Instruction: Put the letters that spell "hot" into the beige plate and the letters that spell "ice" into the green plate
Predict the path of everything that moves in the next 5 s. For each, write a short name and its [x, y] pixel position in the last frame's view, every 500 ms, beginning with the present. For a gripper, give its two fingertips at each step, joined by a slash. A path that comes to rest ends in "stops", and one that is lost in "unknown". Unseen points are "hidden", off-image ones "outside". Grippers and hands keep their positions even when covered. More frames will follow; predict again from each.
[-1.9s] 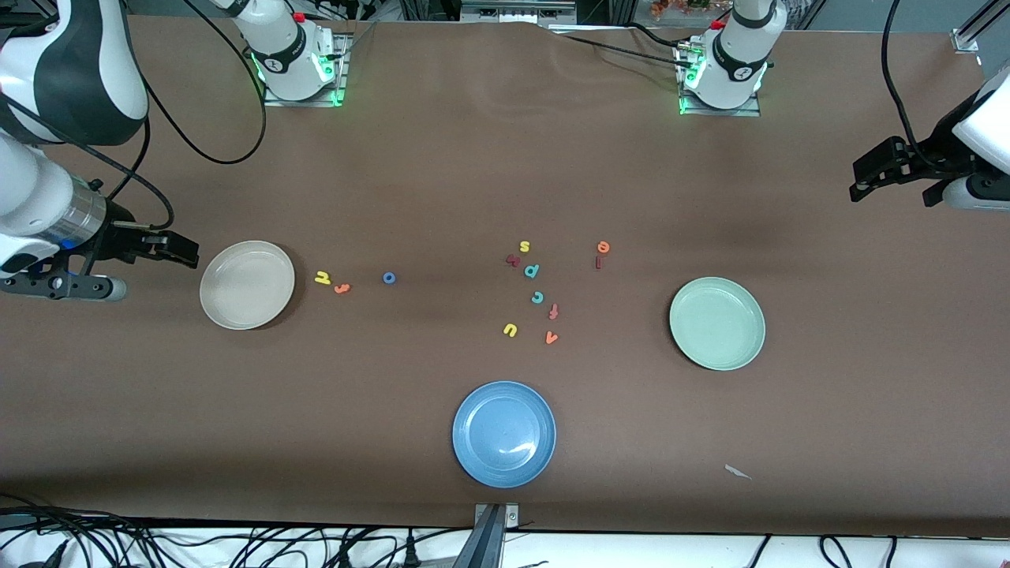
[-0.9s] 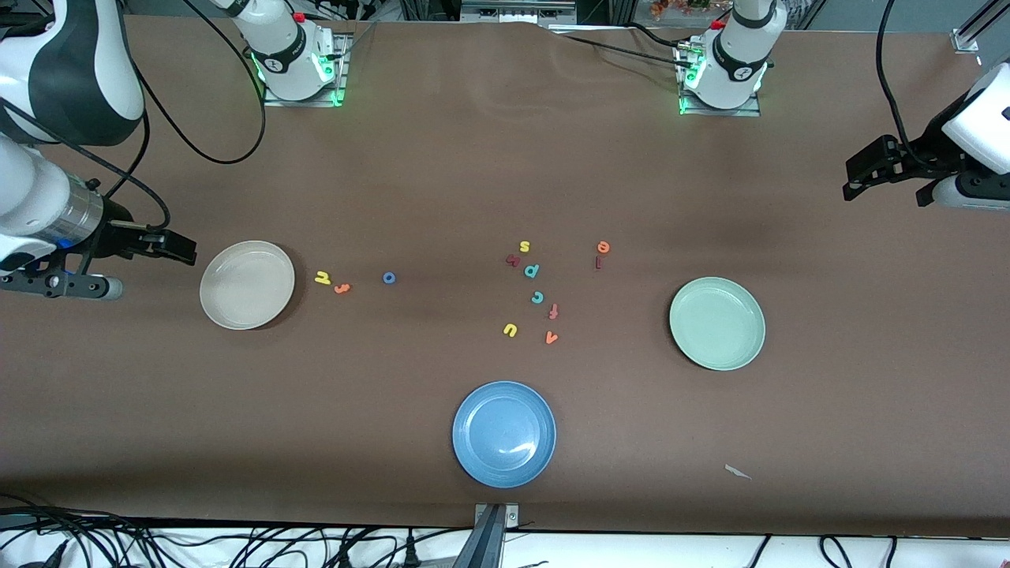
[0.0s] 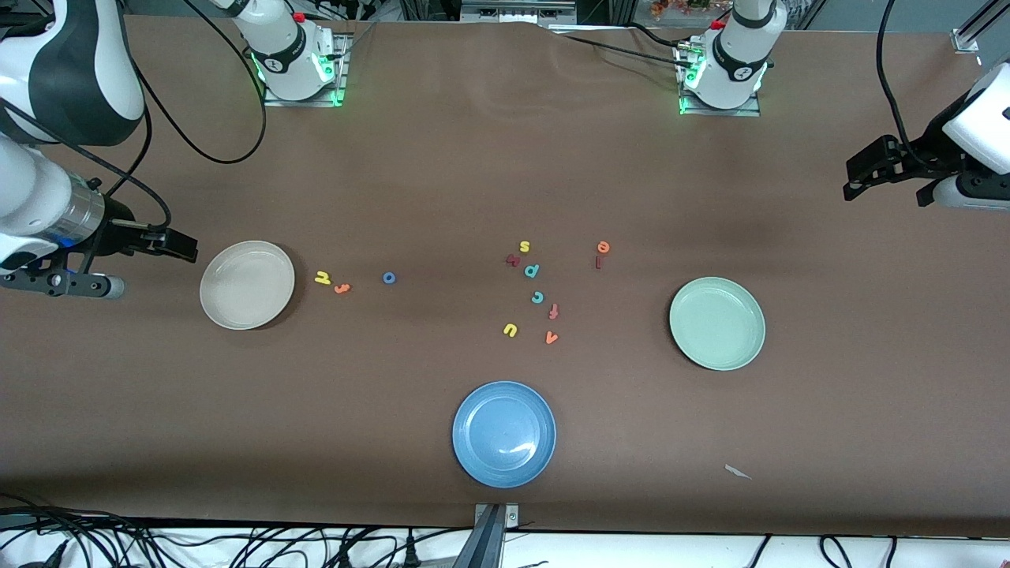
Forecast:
robot's left gripper: [846, 194]/[912, 198] [846, 194]/[912, 198] [850, 193]/[916, 197] [849, 193]/[914, 196] [848, 193]/[913, 197] [847, 193]/[913, 197] [847, 191]/[912, 195] [844, 188]/[909, 192] [844, 189]/[908, 193] [831, 194]/[894, 199] [763, 217]/[820, 227]
robot's right gripper: [136, 251]/[192, 257] [137, 251]/[193, 256] [143, 251]/[200, 256] [144, 251]/[200, 256] [144, 251]/[200, 256] [144, 251]/[200, 256] [144, 251]/[200, 256] [160, 249]/[216, 256] [269, 258]/[321, 268] [346, 279]/[390, 288] [359, 276]/[397, 283]

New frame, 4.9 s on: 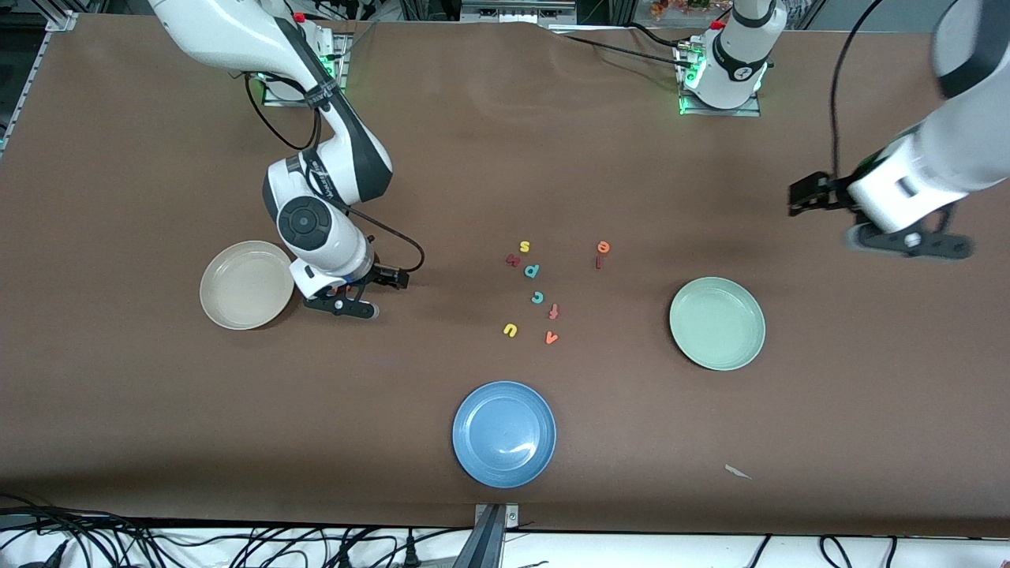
robot's left gripper: [795, 208]/[854, 215] [699, 254]/[751, 268] [643, 278]/[688, 294] [598, 269]/[639, 284] [583, 260]/[618, 269] [588, 258]/[612, 265] [583, 255]/[594, 258] [588, 258]/[592, 259] [614, 275]/[619, 276] [691, 305]/[696, 306] [732, 330]/[736, 332]
robot's right gripper: [357, 277]/[397, 285] [365, 277]/[400, 284] [373, 277]/[406, 283] [377, 279]/[405, 284] [382, 280]/[402, 284] [387, 281]/[399, 283] [379, 278]/[391, 280] [302, 285]/[315, 286] [236, 284]/[249, 284] [224, 281]/[239, 280] [226, 290]/[270, 288]

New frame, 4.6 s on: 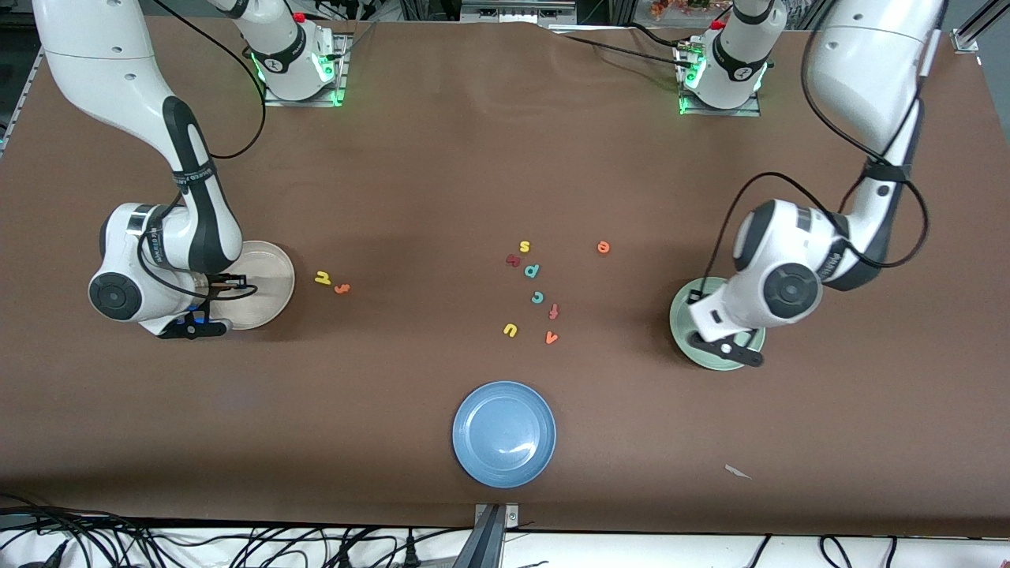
robot's left gripper: [701, 307]/[706, 309] [730, 333]/[734, 334] [703, 329]/[728, 340] [671, 311]/[711, 327] [612, 265]/[653, 275] [583, 241]/[620, 250] [582, 237]/[618, 245] [593, 242]/[604, 245] [594, 248]/[606, 251] [613, 266]/[626, 268] [695, 301]/[707, 305]
robot's right gripper: [223, 281]/[241, 280] [233, 290]/[276, 288] [292, 291]/[334, 280] [308, 293]/[338, 264] [311, 294]/[328, 257] [307, 297]/[321, 260] [314, 298]/[326, 263] [318, 295]/[325, 271] [322, 291]/[325, 280] [309, 288]/[312, 277] [255, 277]/[261, 266]

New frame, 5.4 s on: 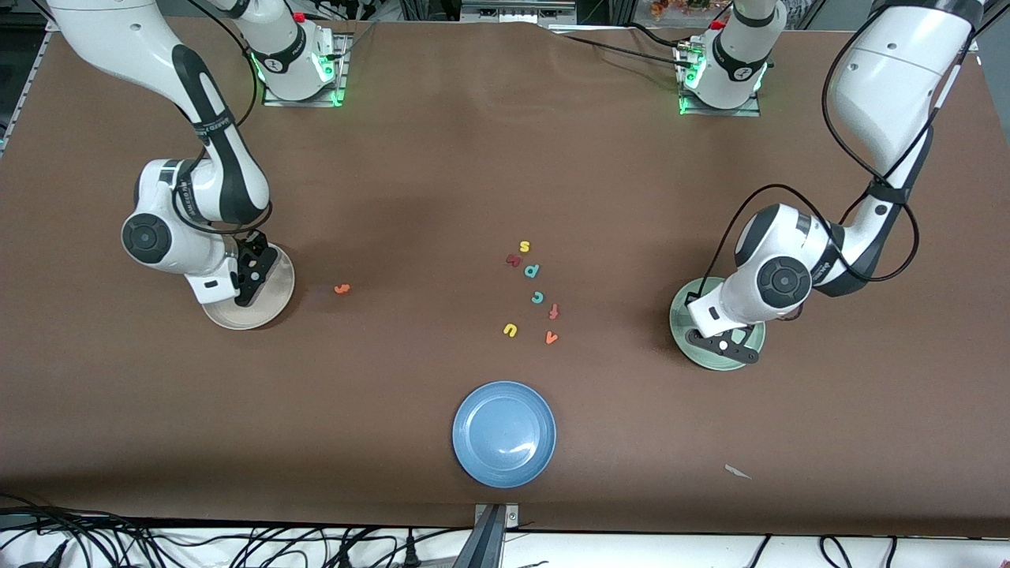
robot's left gripper: [697, 312]/[710, 316] [703, 315]/[716, 320] [689, 312]/[721, 325] [680, 308]/[722, 325] [677, 307]/[719, 324] [659, 303]/[704, 316] [644, 299]/[689, 309] [625, 295]/[669, 303] [618, 296]/[661, 305] [609, 293]/[652, 304] [608, 293]/[651, 304]
robot's right gripper: [259, 271]/[266, 261] [256, 285]/[274, 255] [318, 300]/[329, 263] [333, 312]/[334, 276] [338, 312]/[337, 277] [347, 310]/[344, 278] [348, 310]/[345, 280] [348, 306]/[346, 290] [348, 302]/[347, 295] [346, 302]/[345, 294] [295, 293]/[296, 284]

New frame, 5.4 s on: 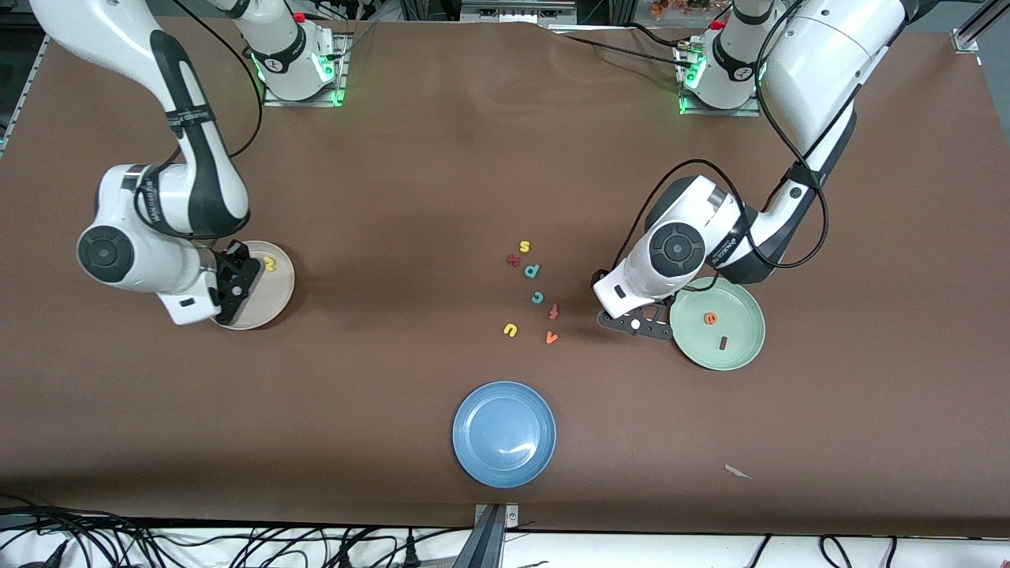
robot's left gripper: [603, 289]/[645, 298] [565, 276]/[608, 283] [531, 278]/[573, 267] [520, 290]/[553, 263] [523, 312]/[550, 280] [524, 304]/[542, 283] [527, 300]/[535, 291] [530, 304]/[538, 294] [584, 308]/[593, 299] [643, 320]/[653, 311] [683, 314]/[695, 309]
robot's right gripper: [245, 283]/[250, 276] [239, 249]/[247, 245] [242, 257]/[249, 254] [235, 262]/[253, 257] [200, 270]/[228, 267] [140, 290]/[192, 286] [95, 284]/[155, 282] [95, 276]/[152, 282] [66, 257]/[127, 263] [78, 254]/[138, 260] [69, 254]/[129, 261]

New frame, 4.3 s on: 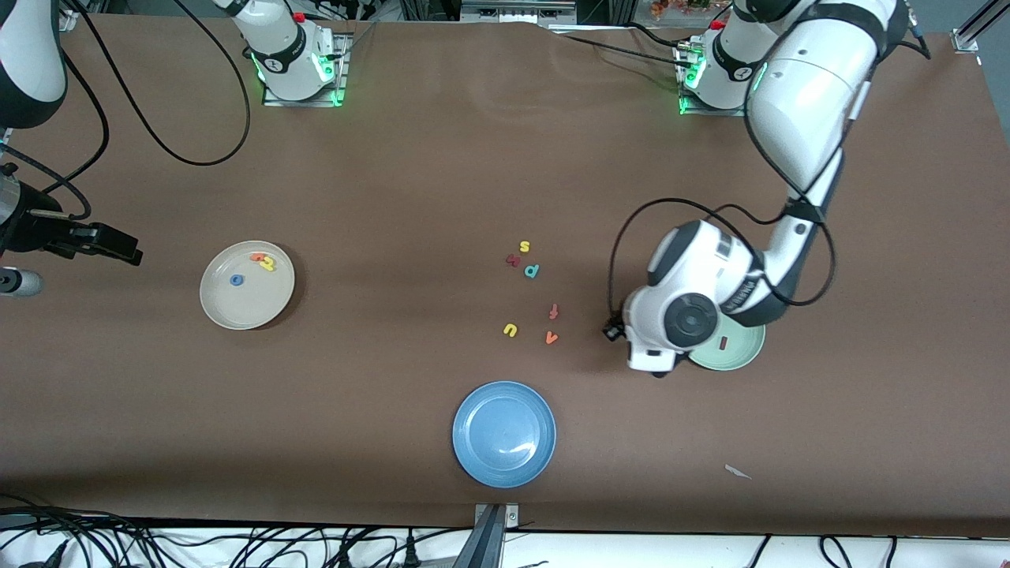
robot's left gripper: [615, 313]/[625, 304] [664, 320]/[675, 313] [690, 308]/[702, 304] [672, 312]/[702, 303] [672, 316]/[715, 307] [691, 312]/[737, 314] [721, 302]/[772, 311] [762, 252]/[821, 264] [809, 231]/[871, 240] [811, 218]/[872, 225] [811, 217]/[872, 223]
robot's right gripper: [78, 254]/[137, 260] [75, 254]/[134, 261] [62, 253]/[122, 260] [60, 253]/[121, 260] stops

